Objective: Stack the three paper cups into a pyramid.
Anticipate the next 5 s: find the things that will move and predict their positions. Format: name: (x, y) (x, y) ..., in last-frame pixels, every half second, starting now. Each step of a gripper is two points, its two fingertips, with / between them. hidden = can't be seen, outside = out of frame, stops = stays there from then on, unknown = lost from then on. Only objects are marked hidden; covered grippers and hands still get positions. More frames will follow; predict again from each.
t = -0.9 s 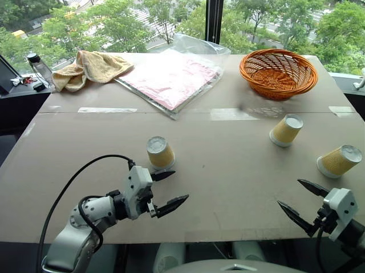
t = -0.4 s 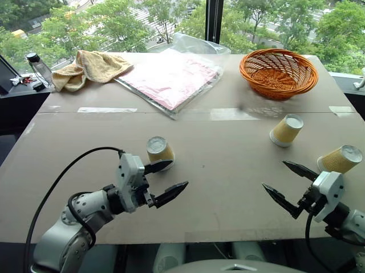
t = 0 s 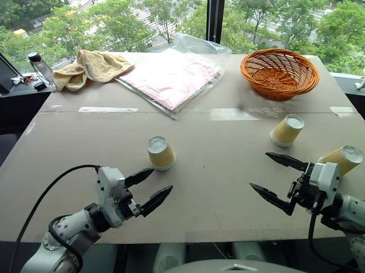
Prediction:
yellow paper cup: (161, 154) (161, 154) (161, 154) (187, 141) (203, 140) (206, 141) (206, 141) (206, 141) (203, 141) stops
yellow paper cup: (286, 131) (286, 131) (286, 131) (286, 131) (286, 131) (286, 131) (286, 131) (286, 131) (273, 130) (242, 140) (228, 142)
left gripper: (155, 168)/(173, 185) (153, 156)/(170, 169) (152, 143)/(167, 153) (180, 132)/(192, 140) (198, 128)/(210, 142) (190, 128)/(201, 146) (187, 135)/(197, 157) (190, 146)/(198, 171) (182, 145)/(193, 169) (162, 157)/(172, 181) (152, 166)/(163, 190)
right gripper: (265, 153)/(250, 183) (264, 154)/(247, 185) (262, 156)/(244, 188) (272, 162)/(250, 189) (281, 170)/(256, 195) (304, 149)/(273, 166) (308, 131)/(279, 140) (302, 116)/(278, 121) (283, 115)/(267, 120) (247, 122)/(234, 134) (231, 124)/(219, 138)

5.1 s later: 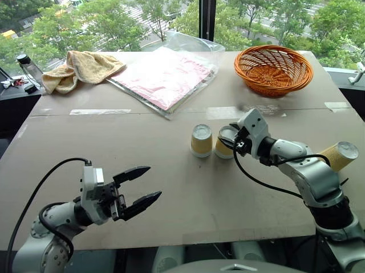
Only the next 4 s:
yellow paper cup: (336, 159) (336, 159) (337, 160) (339, 162) (339, 160) (293, 109) (245, 112) (221, 122) (221, 122)
left gripper: (151, 167)/(162, 192) (156, 159)/(166, 184) (174, 152)/(180, 180) (185, 155)/(187, 187) (187, 156)/(190, 188) (161, 137)/(174, 158) (152, 145)/(165, 164) (147, 154)/(161, 173) (148, 151)/(161, 171)
right gripper: (229, 124)/(218, 138) (244, 120)/(227, 142) (340, 138)/(311, 141) (352, 148)/(330, 149) (351, 148)/(335, 152) (311, 94)/(292, 104) (257, 95)/(242, 111) (228, 103)/(217, 122) (230, 104)/(216, 129)

